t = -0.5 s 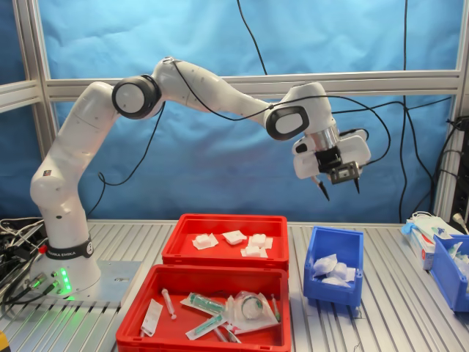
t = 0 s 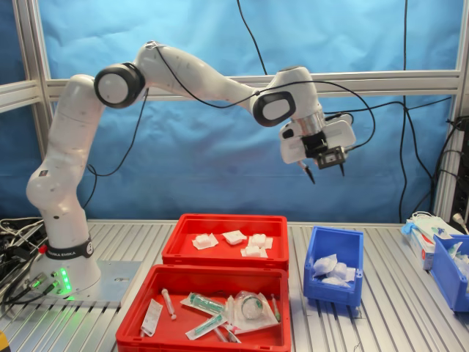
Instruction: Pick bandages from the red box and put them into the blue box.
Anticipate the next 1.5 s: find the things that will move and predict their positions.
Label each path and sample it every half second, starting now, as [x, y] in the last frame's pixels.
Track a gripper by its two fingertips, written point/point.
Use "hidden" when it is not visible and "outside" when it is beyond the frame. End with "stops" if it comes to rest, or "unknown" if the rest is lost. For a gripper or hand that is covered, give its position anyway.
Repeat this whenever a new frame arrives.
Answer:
gripper: [312, 179]/[339, 172] [279, 186]/[306, 181] [256, 191]/[283, 186] [248, 199]/[276, 196]

